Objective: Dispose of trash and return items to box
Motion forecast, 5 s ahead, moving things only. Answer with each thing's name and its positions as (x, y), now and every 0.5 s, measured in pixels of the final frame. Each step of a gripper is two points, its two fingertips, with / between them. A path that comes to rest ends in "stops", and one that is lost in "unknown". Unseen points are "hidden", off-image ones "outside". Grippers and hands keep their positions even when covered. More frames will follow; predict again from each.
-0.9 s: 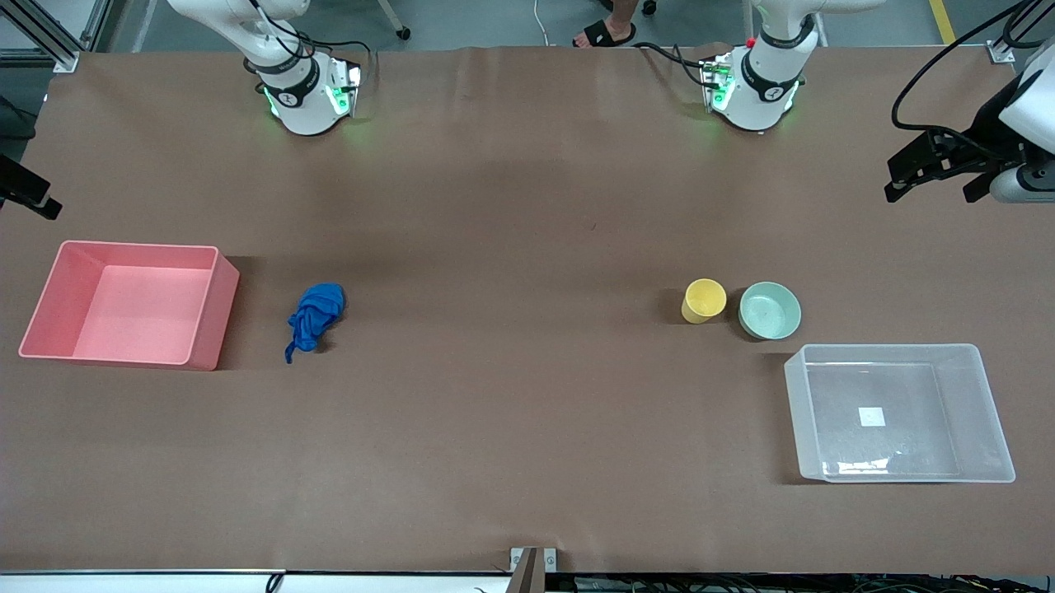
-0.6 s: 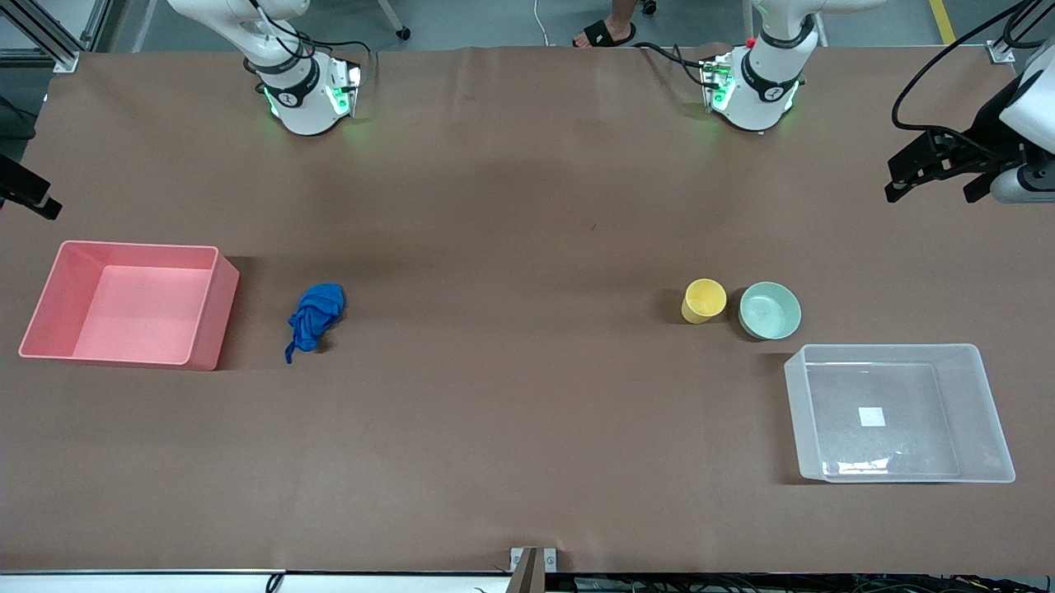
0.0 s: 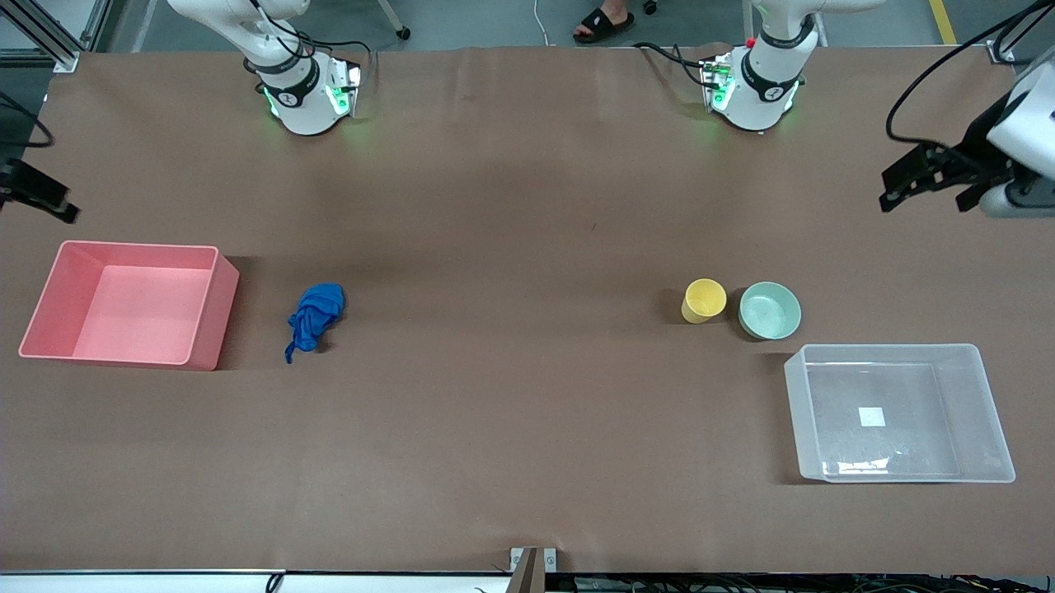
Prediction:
blue cloth: (315, 318) (315, 318) (315, 318) (315, 318) (315, 315) (209, 286) (162, 289) (163, 302) (173, 306) stops
green bowl: (770, 310) (770, 310) (770, 310) (770, 310) (763, 310) (762, 307) (818, 334) (868, 383) (859, 412) (852, 419) (852, 420)
robot's left gripper: (885, 208)/(954, 207) (827, 277)/(883, 276) (779, 310)/(825, 311) (763, 317)/(805, 318) (768, 315)/(790, 315) (785, 310)/(787, 310) (844, 321)/(846, 321) (904, 395)/(906, 395) (880, 418)/(882, 418) (892, 422)/(920, 423) (878, 346)/(934, 352)
robot's right gripper: (6, 208)/(76, 217) (179, 288)/(232, 290) (280, 317)/(324, 315) (293, 323)/(330, 322) (307, 320)/(316, 320) (199, 294)/(206, 294) (102, 294)/(109, 294) (149, 307)/(163, 307) (86, 313)/(133, 314) (2, 261)/(60, 271) outside/(49, 210)

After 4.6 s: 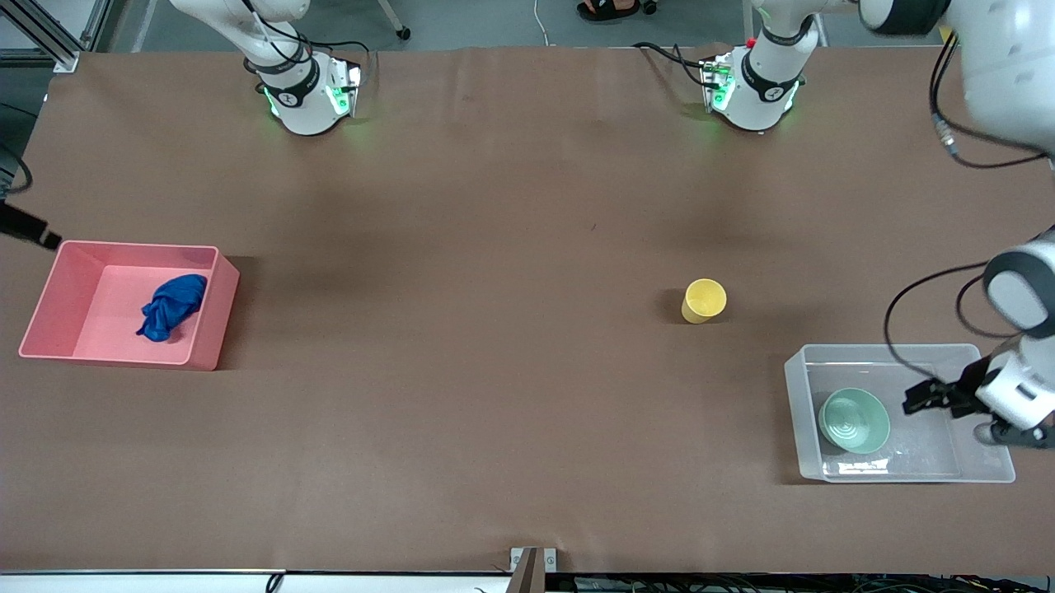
yellow cup: (704, 300) (704, 300) (704, 300) (704, 300) (706, 299) (731, 304) (831, 372) (875, 408) (872, 416) stops
robot's left gripper: (905, 412)/(946, 415) (837, 313)/(891, 321) (733, 282)/(780, 290) (703, 297)/(744, 306) (705, 305)/(719, 307) (734, 304)/(736, 305) (857, 374)/(859, 374) (886, 426)/(888, 426) (874, 423)/(899, 427) (914, 393)/(971, 403) (931, 290)/(993, 297)
robot's right gripper: outside/(56, 247) outside/(52, 215) outside/(53, 219) outside/(54, 221) outside/(58, 225) outside/(58, 225) outside/(59, 225) outside/(58, 225) outside/(57, 225) outside/(58, 225) outside/(50, 230)

